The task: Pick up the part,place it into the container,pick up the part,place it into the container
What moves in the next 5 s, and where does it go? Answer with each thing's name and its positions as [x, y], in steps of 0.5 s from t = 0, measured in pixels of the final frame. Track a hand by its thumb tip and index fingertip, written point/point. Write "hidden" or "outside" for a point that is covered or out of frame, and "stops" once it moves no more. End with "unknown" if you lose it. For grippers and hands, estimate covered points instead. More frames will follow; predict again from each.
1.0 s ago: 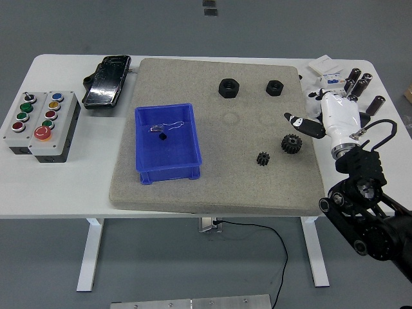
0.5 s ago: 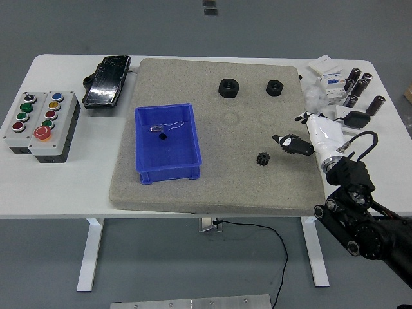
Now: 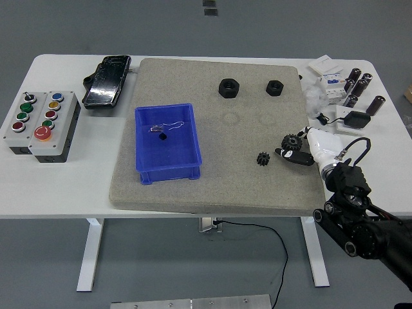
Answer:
large black gear: [292, 144] [292, 143] [289, 136] [244, 114] [191, 129] [174, 147] [173, 142] [158, 149] [143, 155] stops
blue plastic bin: [167, 143] [167, 143] [167, 143] [167, 143] [167, 143] [167, 143] [167, 143] [166, 143] [157, 145] stops
white and black robot hand: [276, 150]/[297, 135] [284, 152]/[297, 135] [282, 144]/[293, 126] [239, 124]/[247, 103] [189, 141]/[192, 117] [174, 160]/[175, 133] [173, 156]/[174, 127] [168, 152]/[178, 111] [221, 133]/[238, 97] [245, 152]/[263, 122] [253, 162]/[265, 140]

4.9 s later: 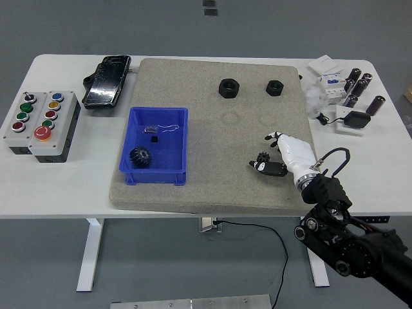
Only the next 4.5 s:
small black gear: [263, 158] [267, 155] [257, 152] [194, 148] [162, 155] [165, 167] stops
white and black robot hand: [250, 162]/[265, 138] [264, 161]/[265, 147] [255, 158]/[255, 144] [193, 156]/[191, 139] [165, 157]/[162, 134] [176, 149]/[181, 121] [256, 114]/[267, 99] [328, 111]/[338, 100] [363, 110]/[374, 91] [377, 108]/[386, 87]

